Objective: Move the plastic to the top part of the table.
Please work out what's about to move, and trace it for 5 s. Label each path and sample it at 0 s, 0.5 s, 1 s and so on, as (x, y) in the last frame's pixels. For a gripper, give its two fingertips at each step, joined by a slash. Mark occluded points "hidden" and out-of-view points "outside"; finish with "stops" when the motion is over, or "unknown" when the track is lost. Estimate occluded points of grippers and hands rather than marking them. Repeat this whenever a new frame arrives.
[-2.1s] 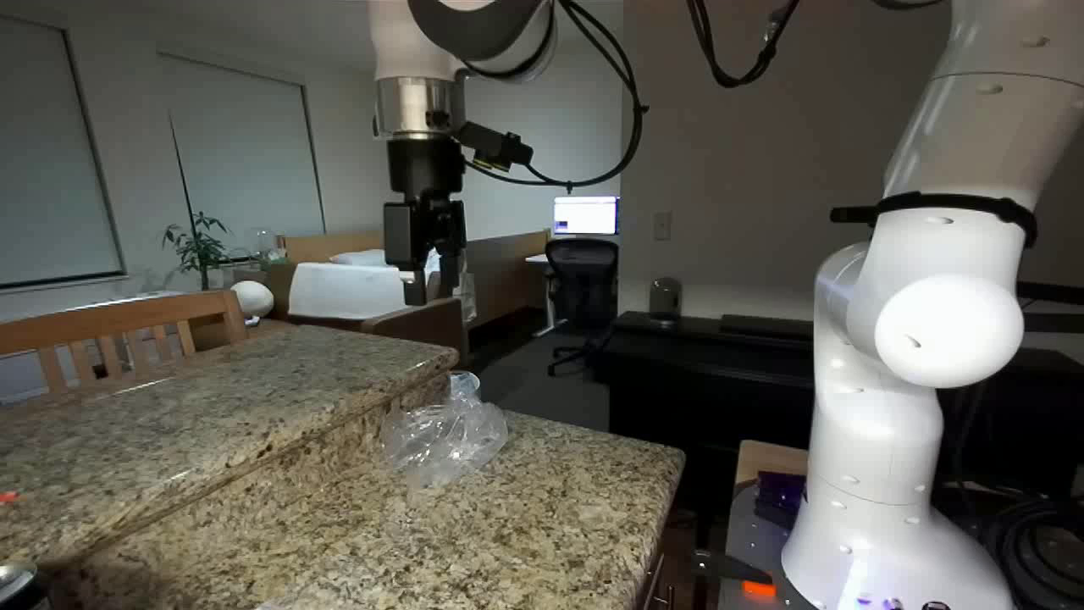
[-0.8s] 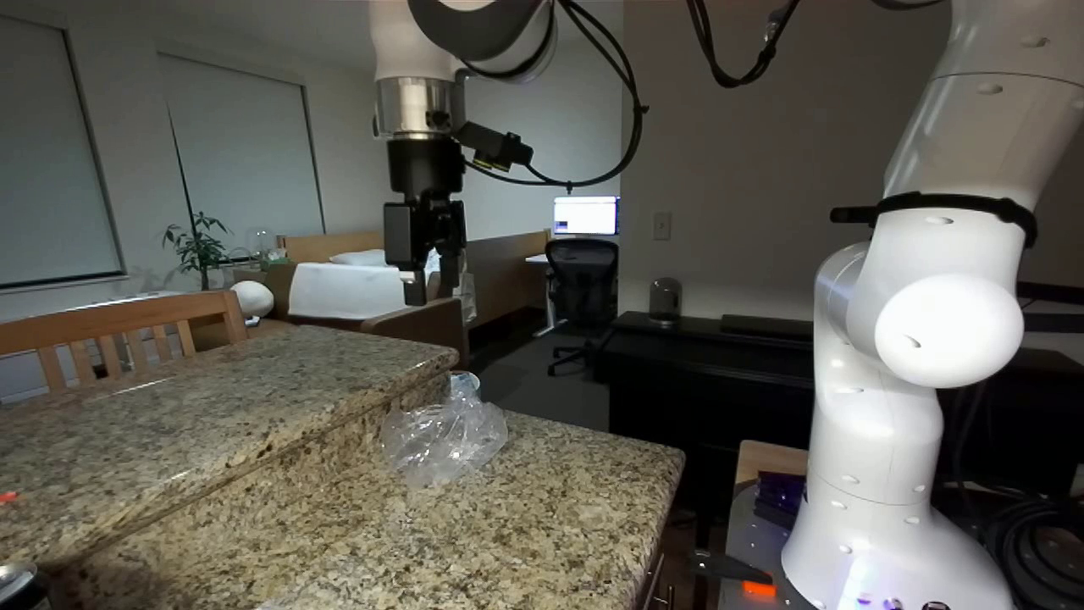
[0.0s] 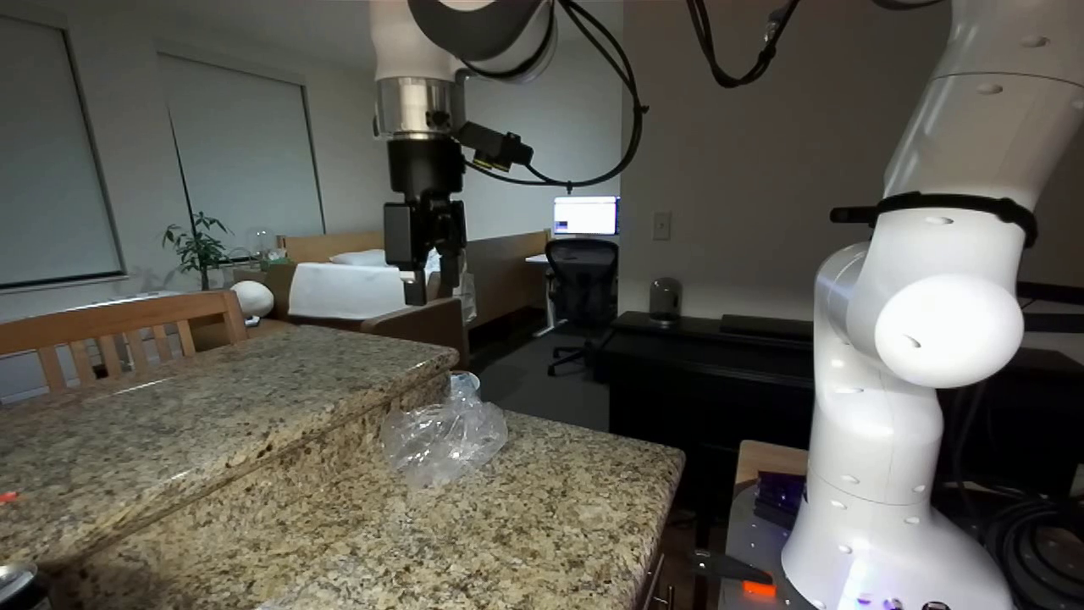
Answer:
clear plastic bag: (444, 441) (444, 441) (444, 441) (444, 441) (444, 441) (444, 441) (444, 441) (440, 447) (422, 446) (401, 442) (372, 435)
gripper: (450, 287)/(418, 305) (472, 300)/(442, 316) (500, 322)/(477, 342) (508, 332)/(489, 352) (509, 343)/(490, 363) (495, 342)/(476, 362) (478, 352)/(461, 370) (439, 414)/(423, 438) (410, 452)/(400, 472) (382, 429)/(379, 434) (366, 405)/(365, 408)

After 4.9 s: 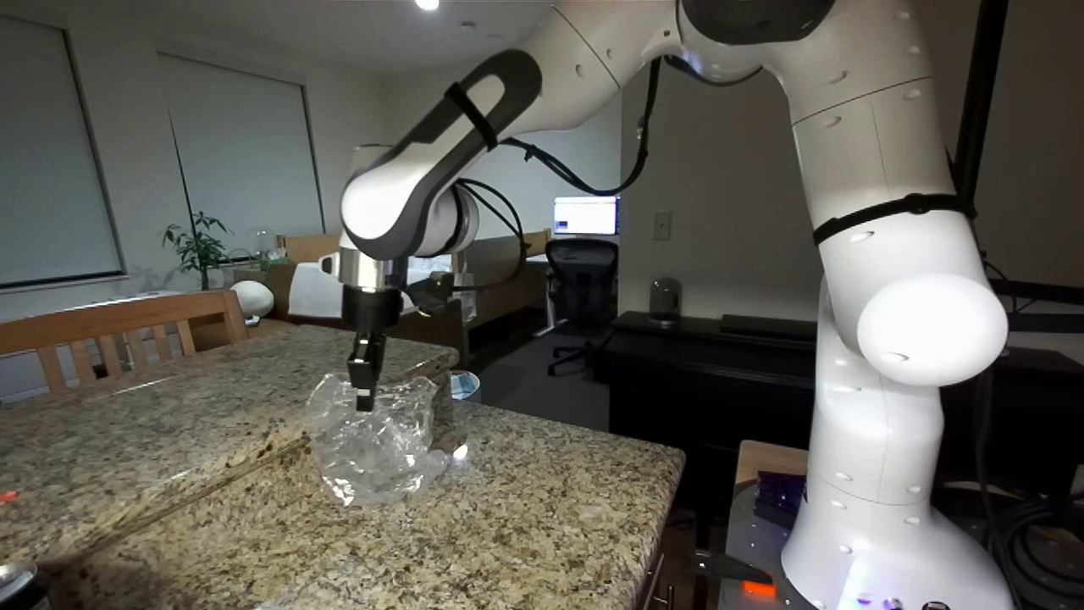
clear plastic bag: (374, 439) (350, 409) (317, 377) (295, 351) (286, 325) (309, 334) stops
gripper: (367, 407)/(365, 411) (357, 376)/(355, 379) (315, 341)/(313, 344) (293, 320)/(290, 323) (288, 293)/(285, 295) (308, 303)/(305, 306) (321, 292)/(301, 306) (326, 267)/(295, 288) (323, 268)/(289, 285) (327, 295)/(291, 314) (360, 348)/(312, 382)

